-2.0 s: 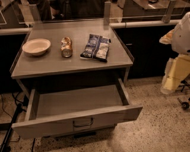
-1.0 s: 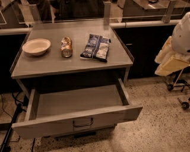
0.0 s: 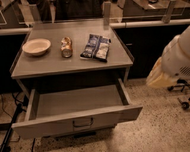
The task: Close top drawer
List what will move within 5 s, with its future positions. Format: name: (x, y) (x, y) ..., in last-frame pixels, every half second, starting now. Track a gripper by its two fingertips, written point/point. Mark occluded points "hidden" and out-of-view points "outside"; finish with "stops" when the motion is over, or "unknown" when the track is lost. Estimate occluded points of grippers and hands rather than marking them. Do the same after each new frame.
gray drawer with metal handle: (78, 106) (78, 106) (78, 106) (78, 106) (78, 106) (78, 106) (78, 106) (78, 101) (77, 96) (77, 93) (77, 93)
robot gripper with yellow fingers: (147, 81)/(148, 84) (138, 103)/(139, 106) (130, 113)/(131, 117) (122, 119)/(123, 123) (115, 117)/(115, 121) (116, 117)/(116, 120) (116, 117)/(117, 120) (118, 111)/(117, 125) (119, 106)/(118, 131) (119, 105)/(117, 131) (117, 113)/(116, 122)

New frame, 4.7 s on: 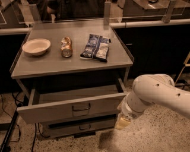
gray drawer with metal handle: (77, 93) (77, 93) (77, 93) (77, 93) (77, 93) (77, 92) (77, 92) (77, 92) (76, 86) (76, 81) (76, 81)
robot gripper with yellow fingers: (118, 108)/(117, 128) (116, 113)/(115, 121) (113, 113)/(114, 117) (109, 110)/(109, 113) (105, 106)/(106, 109) (105, 104)/(105, 107) (105, 104)/(105, 107) (106, 101)/(105, 112) (108, 96)/(104, 117) (109, 93)/(104, 120) (107, 99)/(105, 113)

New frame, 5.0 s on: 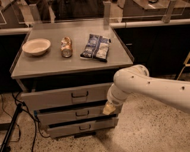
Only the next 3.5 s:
robot gripper with yellow fingers: (107, 99)/(105, 113) (105, 102)/(105, 105) (107, 95)/(107, 97) (107, 92)/(107, 95) (107, 91)/(107, 94) (107, 91)/(107, 94) (107, 91)/(107, 94) (108, 85)/(104, 105)

